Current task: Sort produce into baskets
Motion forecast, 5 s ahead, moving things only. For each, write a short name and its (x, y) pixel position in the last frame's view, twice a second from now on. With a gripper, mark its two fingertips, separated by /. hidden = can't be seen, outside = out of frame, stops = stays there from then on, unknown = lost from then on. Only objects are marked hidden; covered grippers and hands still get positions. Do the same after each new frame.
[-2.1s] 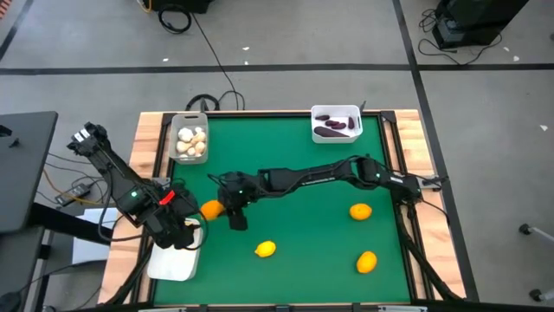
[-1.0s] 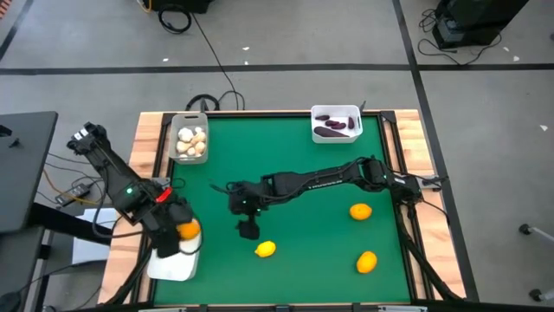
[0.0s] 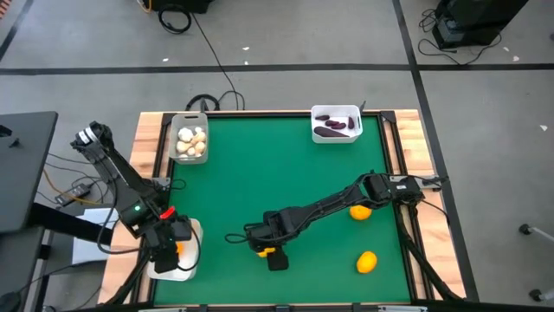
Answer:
yellow lemon: (266, 249) (257, 248) (231, 239) (213, 218) (202, 219) (191, 226) (185, 237) (187, 242) stops
robot's left gripper: (178, 241)/(178, 262) (183, 244)/(182, 262) (196, 237)/(195, 253) (211, 213)/(213, 230) (214, 213)/(214, 224) (184, 226)/(183, 237) (187, 232)/(186, 246) (187, 229)/(188, 249) (197, 222)/(198, 241) (206, 227)/(206, 246) (212, 226)/(212, 245)
robot's right gripper: (271, 257)/(269, 239) (264, 252)/(263, 243) (240, 245)/(240, 235) (219, 225)/(219, 215) (219, 225)/(220, 214) (282, 217)/(285, 202) (287, 220)/(291, 205) (292, 219)/(297, 203) (336, 217)/(338, 201) (364, 220)/(365, 206) (357, 218)/(359, 205)

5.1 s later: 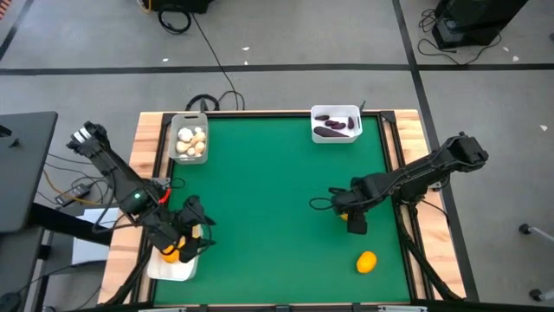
oval orange fruit: (350, 213) (337, 211) (306, 204) (275, 198) (251, 192) (247, 188) (229, 190) (186, 230) (182, 259) stops
robot's left gripper: (215, 225)/(215, 243) (226, 219)/(226, 237) (225, 213)/(227, 232) (240, 188)/(246, 203) (249, 184)/(254, 198) (254, 184)/(259, 196) (224, 183)/(229, 194) (174, 227)/(175, 239) (175, 249)/(175, 264) (178, 246)/(181, 265) (189, 242)/(191, 261)
robot's right gripper: (353, 218)/(354, 206) (338, 220)/(340, 205) (325, 224)/(329, 212) (278, 207)/(281, 190) (250, 200)/(253, 183) (251, 198)/(254, 180) (275, 208)/(282, 189) (299, 230)/(304, 212) (321, 241)/(326, 222) (336, 245)/(338, 224) (369, 274)/(362, 252)

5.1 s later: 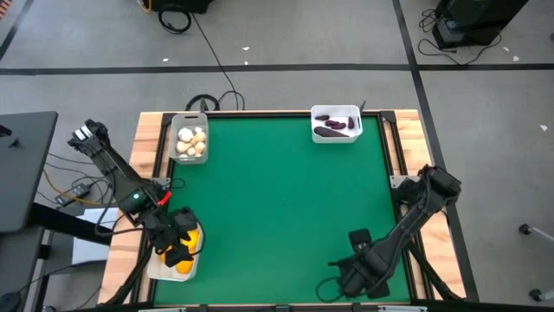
oval orange fruit: hidden hidden hidden (281, 220) (266, 201) (260, 194) (224, 206) (189, 222) (182, 229) (186, 231) (190, 231)
robot's left gripper: (190, 241)/(192, 260) (191, 242)/(193, 261) (204, 247)/(202, 266) (233, 220)/(235, 234) (252, 196)/(260, 206) (262, 189)/(268, 194) (235, 192)/(240, 199) (179, 221)/(182, 228) (177, 227)/(182, 237) (177, 231)/(180, 245) (210, 197)/(209, 210)
robot's right gripper: (371, 276)/(364, 255) (377, 268)/(370, 250) (346, 275)/(344, 261) (286, 233)/(288, 218) (261, 211)/(263, 196) (261, 204)/(262, 189) (274, 202)/(279, 183) (271, 194)/(277, 175) (272, 194)/(277, 176) (274, 196)/(280, 178) (285, 161)/(291, 143)

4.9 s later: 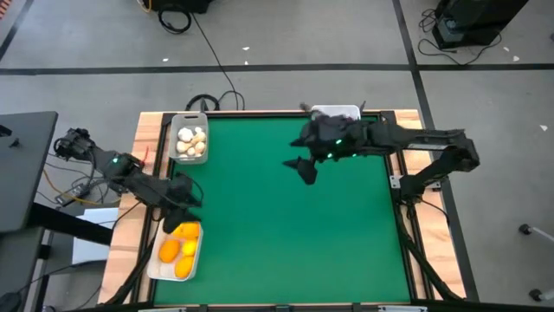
robot's left gripper: (201, 210)/(200, 223) (223, 171)/(223, 176) (229, 167)/(229, 167) (214, 176)/(214, 176) (217, 181)/(217, 181) stops
robot's right gripper: (282, 166)/(289, 148) (303, 154)/(304, 150) (327, 166)/(327, 165) (344, 167)/(343, 166) (345, 172)/(345, 172) (349, 174)/(349, 173) (347, 176)/(347, 175) (351, 179)/(351, 178) (347, 181)/(347, 181) (346, 185)/(346, 185) (345, 186)/(345, 184)

